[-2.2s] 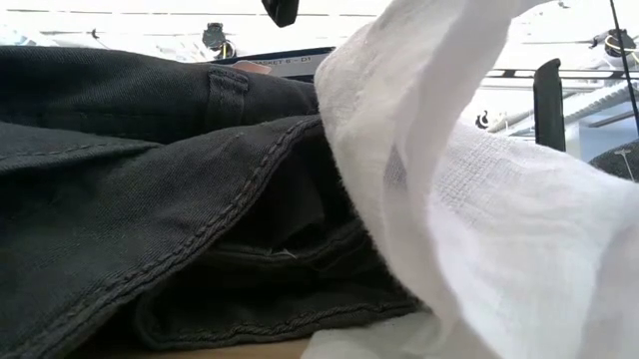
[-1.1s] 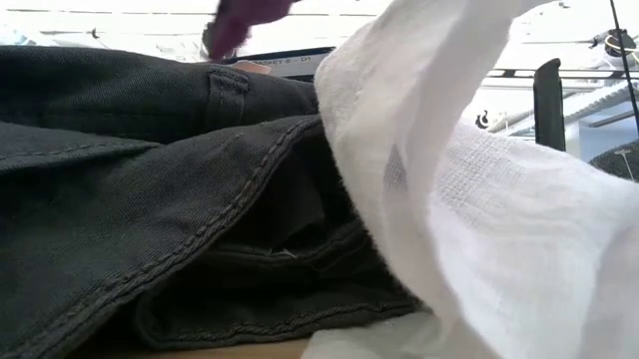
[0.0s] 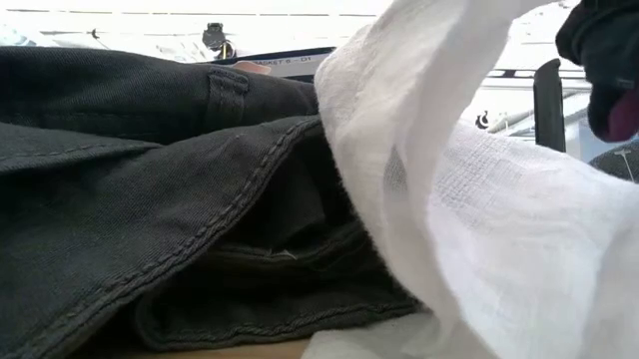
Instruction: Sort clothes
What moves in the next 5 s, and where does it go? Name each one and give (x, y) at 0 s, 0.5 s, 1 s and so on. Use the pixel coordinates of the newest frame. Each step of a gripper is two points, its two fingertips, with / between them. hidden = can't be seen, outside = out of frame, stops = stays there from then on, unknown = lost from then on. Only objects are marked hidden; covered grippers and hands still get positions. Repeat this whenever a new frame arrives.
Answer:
maroon and black garment: (609, 70) (629, 85) hidden hidden hidden hidden hidden hidden hidden hidden hidden
left gripper: outside outside outside (190, 72)/(155, 78) (175, 108)/(135, 105) (153, 110)/(132, 109) (161, 104)/(151, 105) (205, 60)/(191, 63) (225, 11)/(205, 17) stops

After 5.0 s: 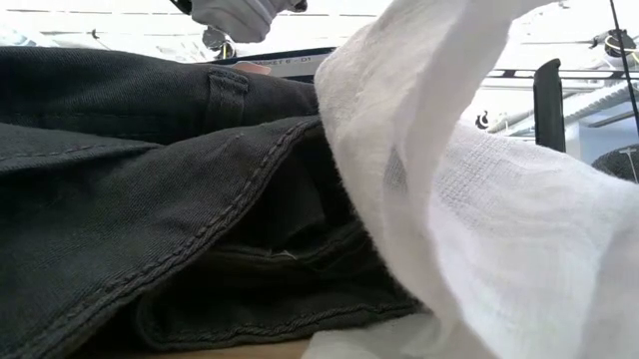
grey garment with tag: (240, 12) (308, 33) (433, 70) (559, 108) (535, 116) hidden hidden hidden hidden hidden hidden
left gripper: (222, 8)/(202, 14) (180, 8)/(172, 13) (175, 9)/(167, 14) (170, 10)/(163, 15) (170, 12)/(163, 17) (168, 13)/(161, 18) (167, 15)/(160, 20) (165, 19)/(157, 24) (152, 35)/(136, 36) (147, 66)/(101, 59) (161, 103)/(134, 103)
right gripper: (275, 2)/(285, 5) (344, 2)/(354, 8) (449, 36)/(459, 42) (554, 70)/(564, 76) (522, 95)/(532, 101) (554, 135)/(574, 133) (589, 164)/(615, 158) (557, 130)/(568, 137) (506, 82)/(513, 87) outside outside

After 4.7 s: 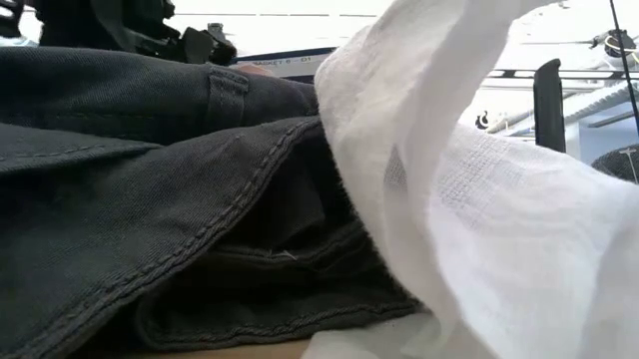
coral red garment: (248, 82) (246, 79) (243, 69) hidden hidden hidden hidden (364, 39) (533, 92) (589, 126) hidden
left gripper: (165, 100)/(105, 100) (172, 95)/(158, 95) (205, 68)/(193, 70) outside outside outside outside outside outside outside outside
right gripper: outside outside outside outside outside outside outside outside (545, 76)/(554, 80) (591, 116)/(602, 119) (595, 123)/(608, 123)

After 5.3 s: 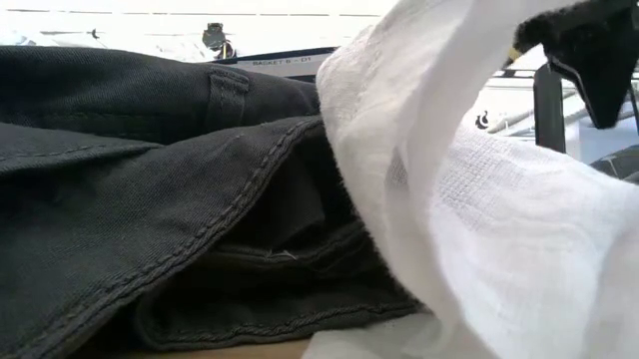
bright blue garment: hidden hidden hidden hidden hidden hidden (138, 50) (156, 41) (169, 35) stops
left gripper: outside outside outside (95, 110)/(45, 110) (66, 115)/(45, 115) (67, 98)/(57, 98) (103, 36)/(92, 36) outside outside outside outside

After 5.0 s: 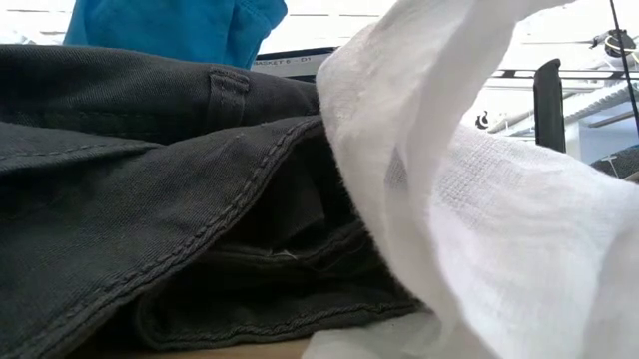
bright blue garment: (170, 35) (186, 38) (232, 40) hidden hidden (440, 51) (507, 96) (518, 112) (516, 138) (504, 155) hidden
right gripper: outside outside outside outside outside outside (497, 28)/(507, 31) (504, 54)/(514, 57) (494, 99)/(505, 102) (479, 138)/(497, 142) (479, 155)/(511, 159)

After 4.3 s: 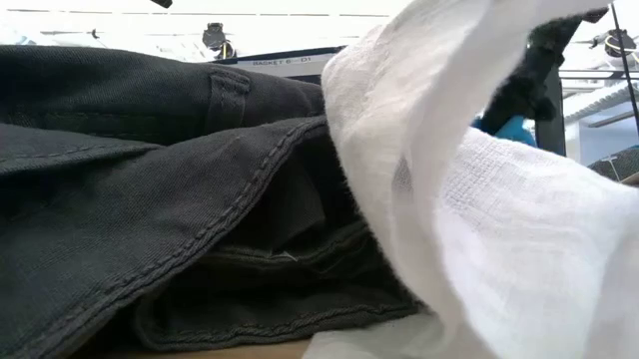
left gripper: (172, 2)/(167, 7) (172, 2)/(167, 6) (172, 1)/(167, 6) (169, 23)/(164, 28) (180, 30)/(174, 37) (217, 17)/(211, 25) (254, 28)/(248, 35) (267, 53)/(261, 59) outside outside outside
right gripper: (479, 132)/(491, 135) (479, 148)/(505, 152) (479, 165)/(519, 170) (464, 121)/(494, 126) (452, 83)/(475, 88) (445, 65)/(465, 70) (435, 77)/(455, 82) (426, 85)/(445, 90) (419, 62)/(434, 67) (412, 39)/(424, 44) outside

